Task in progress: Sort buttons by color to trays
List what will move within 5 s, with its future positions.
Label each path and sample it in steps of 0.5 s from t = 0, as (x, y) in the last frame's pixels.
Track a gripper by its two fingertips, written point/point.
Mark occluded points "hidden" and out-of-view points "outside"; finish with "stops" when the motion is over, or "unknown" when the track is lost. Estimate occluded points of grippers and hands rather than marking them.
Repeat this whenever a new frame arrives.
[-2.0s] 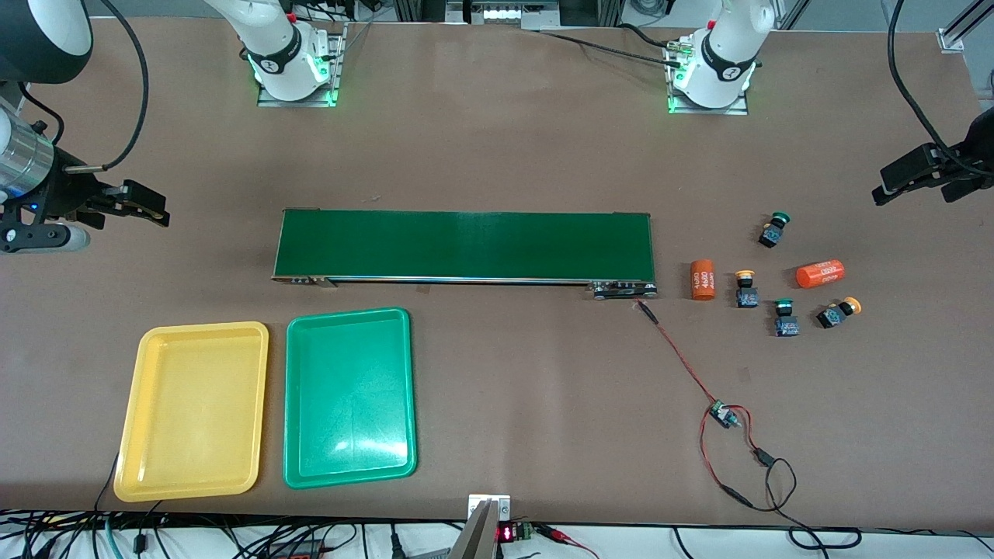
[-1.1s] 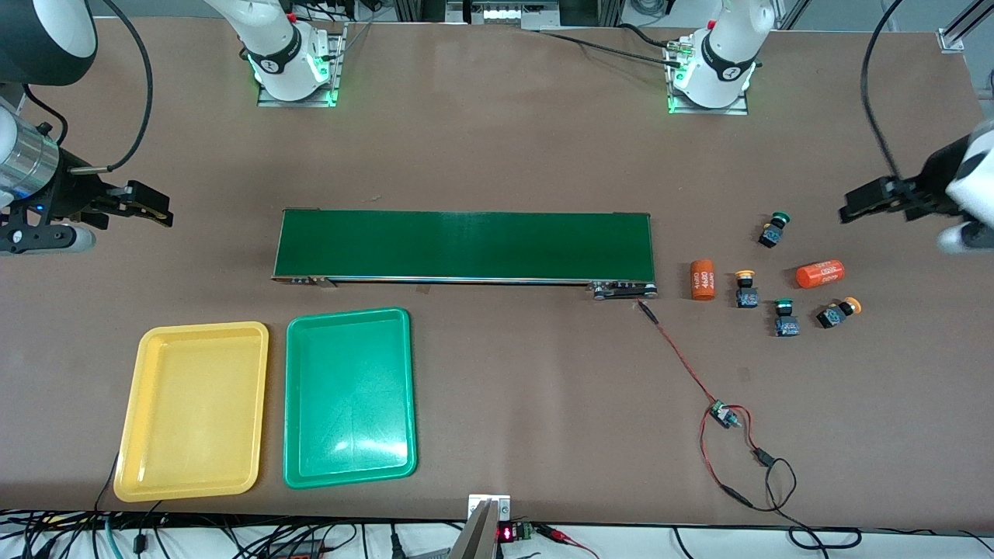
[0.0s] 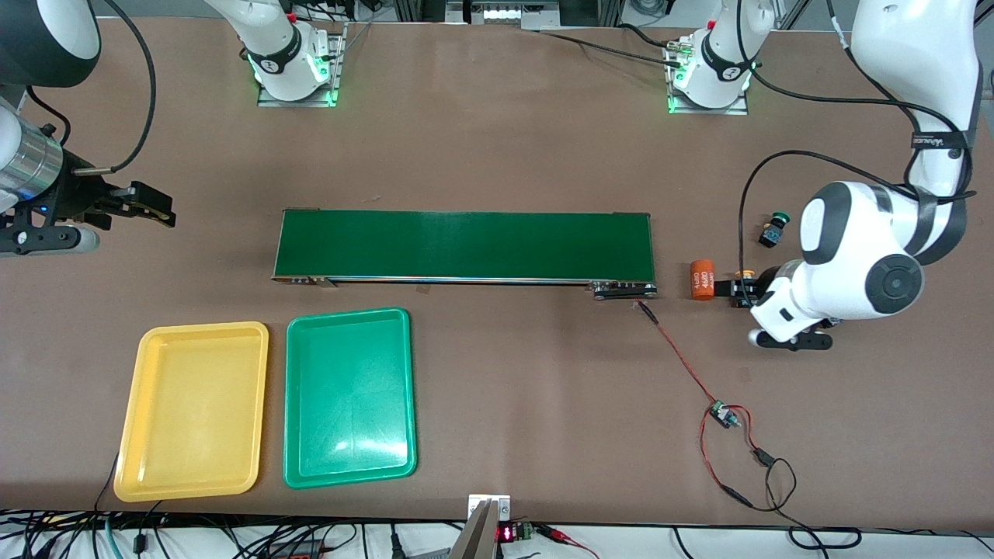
robot's left gripper: (717, 290)/(761, 292) (709, 287)/(753, 289) (700, 289)/(742, 290) (685, 288)/(724, 290) (684, 284)/(721, 286) (690, 279)/(724, 281) (690, 275)/(710, 276) (705, 282)/(727, 284) (678, 272)/(701, 277) (616, 239)/(636, 251) (613, 226)/(626, 245)
robot's right gripper: (112, 225)/(170, 222) (109, 224)/(168, 222) (107, 225)/(165, 223) (98, 227)/(160, 226) stops

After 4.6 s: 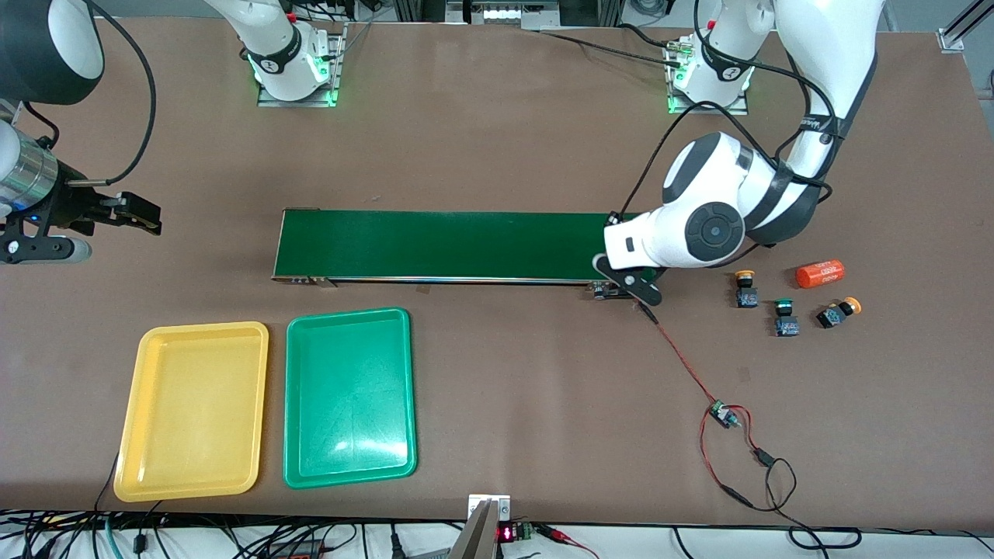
orange cylinder: hidden hidden (597, 242) (600, 241) (601, 241) (601, 241) (593, 240) (584, 239) (576, 241) (567, 241) (557, 241)
robot's left gripper: (614, 235)/(633, 248) (611, 225)/(623, 245) (596, 231)/(601, 253) (604, 231)/(607, 253) (609, 230)/(611, 251) (607, 230)/(609, 258) (629, 222)/(636, 267) (702, 254)/(723, 296) (683, 266)/(726, 288) (728, 285)/(776, 296) (736, 287)/(779, 294)
robot's right gripper: (95, 230)/(156, 230) (92, 232)/(153, 232) (92, 233)/(153, 233) (92, 234)/(154, 234) (95, 236)/(156, 236) (108, 242)/(168, 240) stops

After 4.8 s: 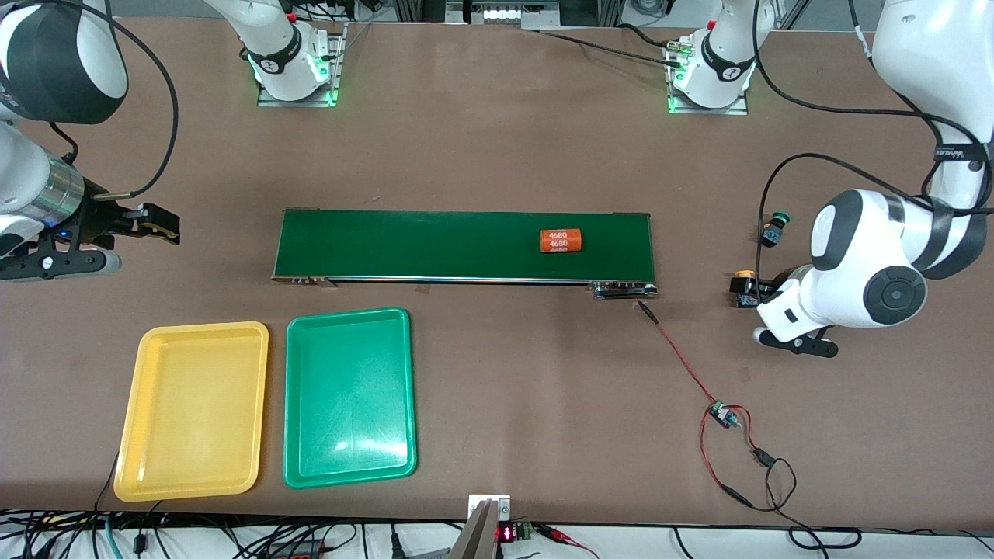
orange cylinder: (561, 241) (552, 241) (542, 241) (533, 241) (524, 241) (514, 241) (504, 240) (494, 239) (484, 239) (474, 239) (463, 239)
robot's left gripper: (737, 288)/(783, 296) (727, 290)/(768, 297) (727, 294)/(767, 299) (732, 292)/(771, 295) (723, 285)/(749, 288) (728, 287)/(745, 289) (701, 275)/(719, 279) (640, 248)/(658, 252) (614, 235)/(631, 239) (603, 237)/(626, 243) (622, 259)/(665, 266)

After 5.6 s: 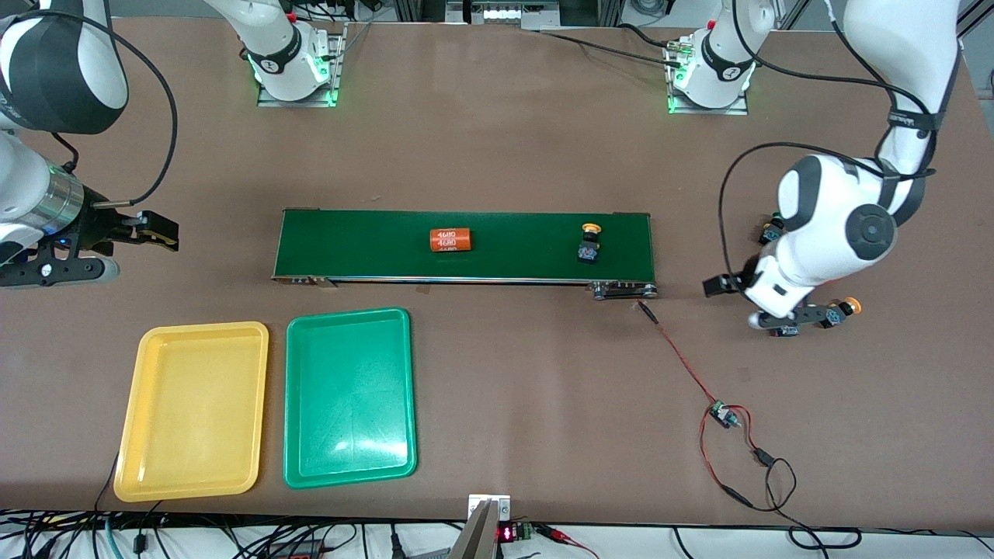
orange cylinder: (450, 239) (440, 239) (429, 239) (419, 239) (409, 239) (399, 239) (389, 238) (379, 238) (369, 238) (360, 238) (350, 238)
yellow push button: (589, 242) (578, 242) (567, 242) (558, 242) (548, 242) (538, 242) (527, 242) (518, 242) (509, 242) (500, 241) (489, 241)
green push button: (786, 318) (786, 318) (786, 318) (786, 318) (786, 318) (787, 318) (769, 306) (705, 285) (655, 261) (629, 248) (617, 245)
robot's left gripper: (708, 293)/(748, 288) (764, 318)/(800, 306) (771, 324)/(808, 315) (769, 322)/(808, 318) (768, 326)/(801, 322) (776, 326)/(793, 325) (768, 318)/(787, 319) (696, 289)/(715, 292) (644, 268)/(661, 271) (621, 255)/(638, 258) (613, 247)/(630, 251)
robot's right gripper: (114, 250)/(173, 246) (111, 251)/(171, 247) (106, 251)/(166, 247) (99, 248)/(160, 245) (93, 243)/(155, 240) (91, 242)/(153, 239) (111, 230)/(168, 226) (104, 220)/(160, 217) (93, 237)/(150, 234) (86, 238)/(145, 236) (110, 239)/(166, 236)

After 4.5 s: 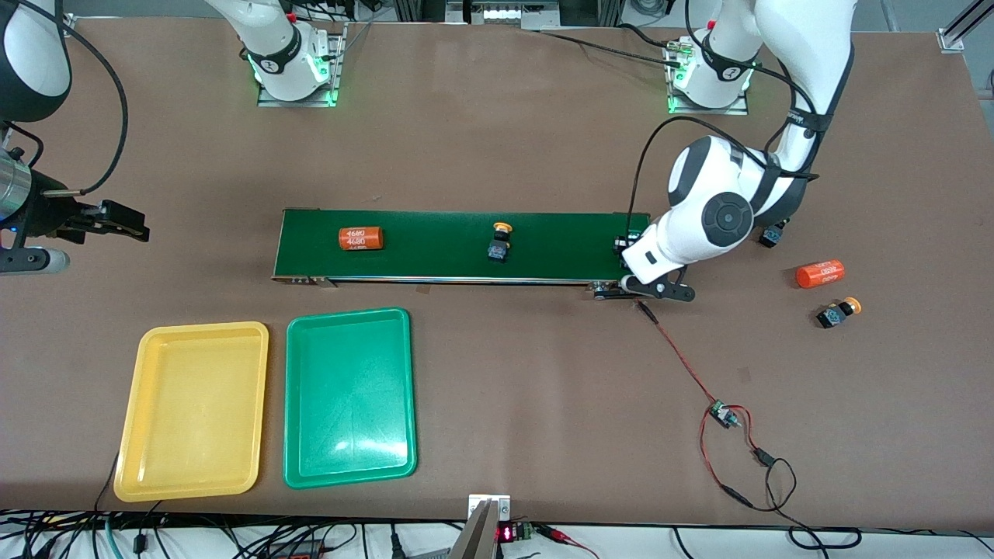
orange cylinder: (360, 238) (350, 238) (340, 238) (330, 238) (321, 238) (312, 237) (302, 236) (293, 236) (284, 232) (266, 238) (235, 256)
yellow push button: (500, 241) (489, 241) (480, 241) (470, 241) (459, 241) (450, 241) (441, 241) (432, 241) (427, 241) (402, 245) (353, 255)
green push button: (629, 248) (617, 245) (616, 245) (611, 245) (602, 245) (593, 245) (583, 245) (574, 245) (566, 245) (556, 245) (547, 244)
robot's left gripper: (621, 255)/(639, 258) (613, 247)/(630, 251) (611, 250)/(631, 254) (610, 260)/(653, 269) (703, 285)/(745, 283) (739, 253)/(781, 257) (762, 238)/(805, 248) (763, 231)/(800, 247) (758, 228)/(793, 246) (758, 221)/(791, 239) (752, 219)/(782, 235)
robot's right gripper: (86, 238)/(145, 236) (110, 239)/(166, 236) (179, 241)/(231, 237) (290, 219)/(338, 213) (370, 229)/(416, 222) (390, 244)/(433, 240) (390, 241)/(433, 243) (397, 243)/(439, 247) (400, 247)/(437, 251) (406, 253)/(424, 255) (335, 272)/(355, 271)

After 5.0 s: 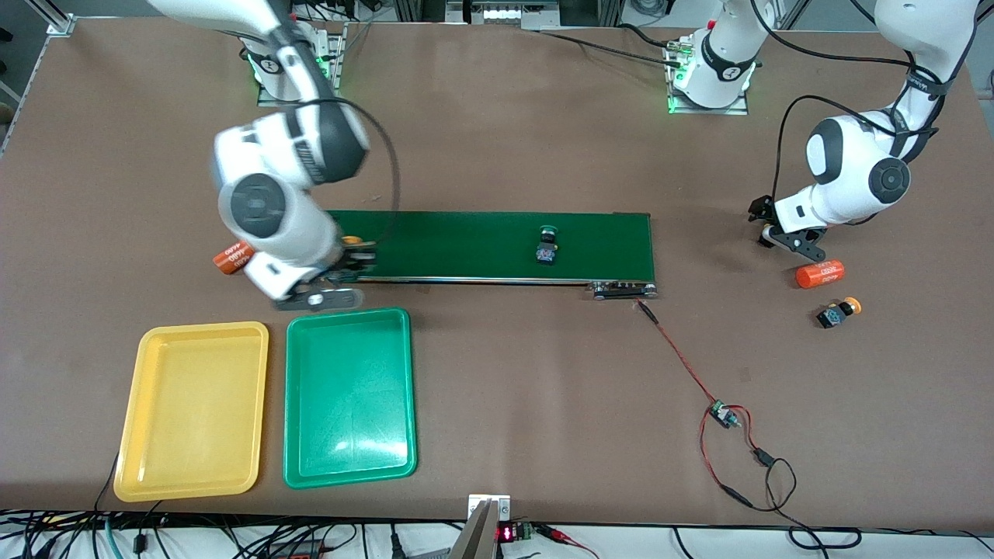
yellow push button: (353, 255) (202, 290) (164, 340) (178, 357) (184, 368) stops
green push button: (547, 244) (536, 244) (527, 244) (517, 244) (506, 244) (497, 244) (489, 244) (478, 244) (467, 244) (456, 244) (447, 244)
green push button: (773, 230) (773, 231) (763, 248) (695, 243) (641, 241) (623, 246) (617, 249) (610, 250) (599, 250) (589, 250) (579, 250)
robot's left gripper: (752, 219)/(782, 234) (764, 229)/(779, 236) (752, 246)/(769, 252) (673, 239)/(691, 243) (621, 237)/(638, 239) (612, 248)/(629, 250) (607, 250)/(627, 252) (608, 253)/(649, 259) (739, 284)/(780, 282) (784, 282)/(824, 279) (791, 266)/(830, 277)
robot's right gripper: (334, 272)/(354, 271) (194, 306)/(217, 304) (157, 356)/(179, 354) (171, 375)/(192, 372) (166, 380)/(194, 376) (172, 373)/(218, 364) (185, 329)/(231, 323) (229, 292)/(275, 290) (328, 262)/(376, 259) (379, 254)/(425, 255) (370, 274)/(415, 273)

